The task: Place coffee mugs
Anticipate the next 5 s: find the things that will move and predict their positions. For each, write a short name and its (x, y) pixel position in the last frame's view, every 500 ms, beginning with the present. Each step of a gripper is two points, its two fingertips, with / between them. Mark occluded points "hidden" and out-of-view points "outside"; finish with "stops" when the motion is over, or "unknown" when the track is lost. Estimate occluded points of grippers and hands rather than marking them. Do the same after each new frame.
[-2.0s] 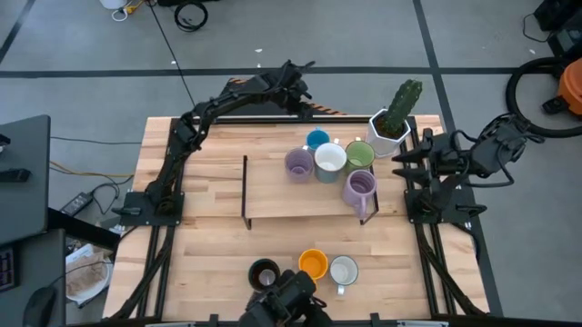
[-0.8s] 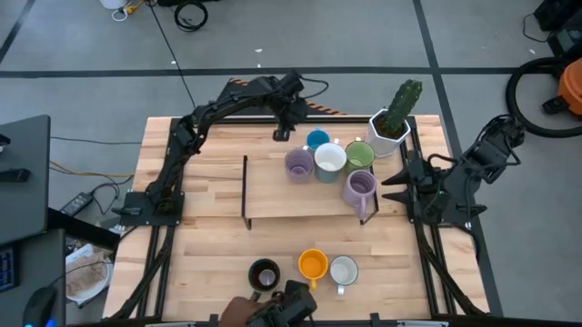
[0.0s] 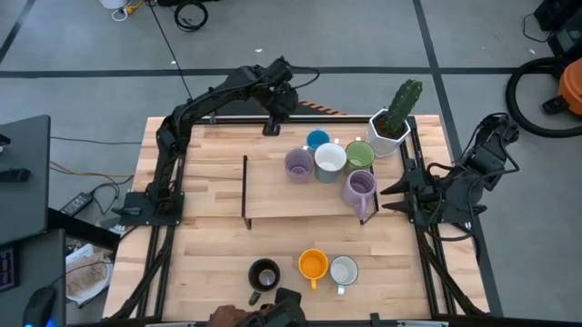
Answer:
robot's left gripper: (290, 122)/(290, 123) (282, 130)/(282, 130) (268, 135)/(268, 135) (266, 186)/(266, 186) (272, 238)/(272, 238) (274, 279)/(277, 288) (275, 288)/(279, 298) (269, 286)/(272, 296) (268, 288)/(269, 293) (271, 287)/(272, 289) (284, 259)/(284, 262)
robot's right gripper: (382, 206)/(381, 195) (381, 214)/(380, 203) (379, 218)/(378, 206) (381, 223)/(378, 211) (380, 223)/(378, 211) (382, 225)/(378, 213) (384, 228)/(380, 216) stops

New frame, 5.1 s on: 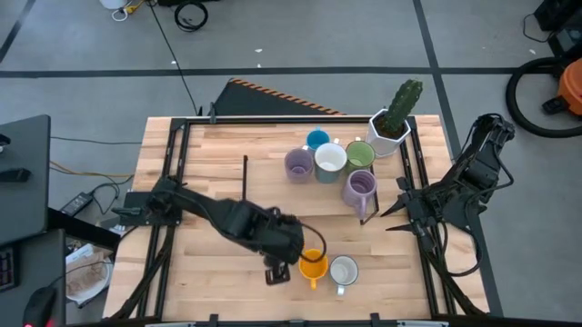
dark green mug: hidden (303, 198) (318, 200) (316, 202) (309, 203) (286, 210) (288, 206) (289, 203) (292, 200) (296, 198) (297, 197)
robot's left gripper: (286, 251)/(287, 253) (299, 213)/(300, 215) (315, 215)/(315, 218) (325, 211)/(326, 213) (310, 219)/(310, 221) (288, 222)/(289, 224) (290, 216)/(291, 218) (290, 212)/(291, 215) (295, 212)/(296, 216) (304, 206)/(307, 215) (307, 199)/(309, 210)

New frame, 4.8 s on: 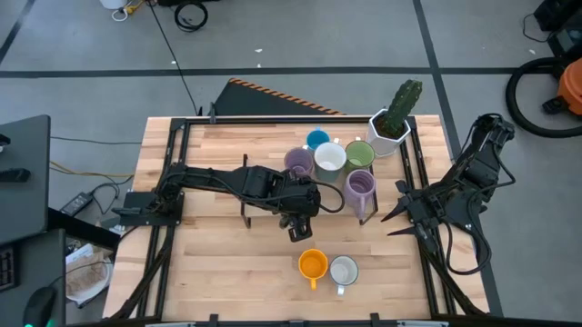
robot's left gripper: (306, 202)/(309, 212) (314, 199)/(316, 210) (272, 208)/(276, 218) (271, 214)/(274, 223) (288, 217)/(291, 225) (274, 211)/(276, 219) (262, 209)/(265, 217) (263, 209)/(266, 217) (265, 208)/(268, 218) (275, 201)/(279, 216) (285, 201)/(290, 216)

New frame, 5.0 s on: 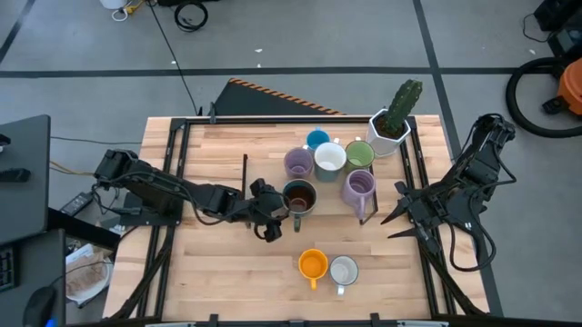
dark green mug: (299, 200) (303, 197) (308, 197) (316, 197) (322, 198) stops
robot's left gripper: (285, 201)/(290, 216) (288, 199)/(294, 213) (293, 198)/(298, 213) (300, 201)/(305, 215) (304, 199)/(309, 214) (305, 207)/(308, 223) (313, 225)/(314, 241) (319, 222)/(321, 239) (324, 218)/(326, 235) (323, 214)/(326, 231) (318, 215)/(321, 232)

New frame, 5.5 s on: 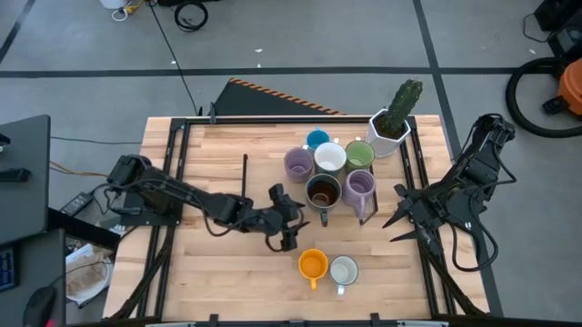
yellow mug: (313, 265) (313, 265) (313, 265) (313, 265) (313, 265) (313, 265) (312, 266) (311, 266) (309, 264) (305, 255) (297, 236)
robot's left gripper: (306, 207)/(310, 222) (306, 193)/(311, 207) (312, 196)/(317, 211) (309, 209)/(313, 225) (311, 250)/(313, 268) (316, 264)/(320, 281) (316, 270)/(319, 284) (318, 271)/(319, 280) (317, 276)/(317, 277) (310, 265)/(310, 266) (298, 248)/(298, 249)

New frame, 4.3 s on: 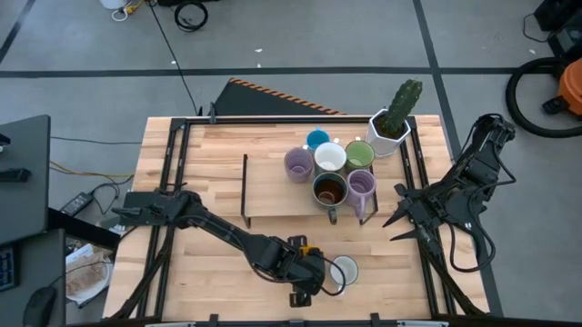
yellow mug: (308, 263) (301, 243) (293, 224) (295, 200) (297, 195) stops
robot's left gripper: (312, 272)/(312, 273) (303, 258)/(303, 259) (295, 239)/(295, 240) (296, 211)/(296, 212) (300, 207)/(300, 208) (300, 206)/(301, 208) (300, 204)/(301, 206) (300, 200)/(301, 206) (301, 198)/(302, 207) (286, 194)/(287, 203) (280, 192)/(282, 201)

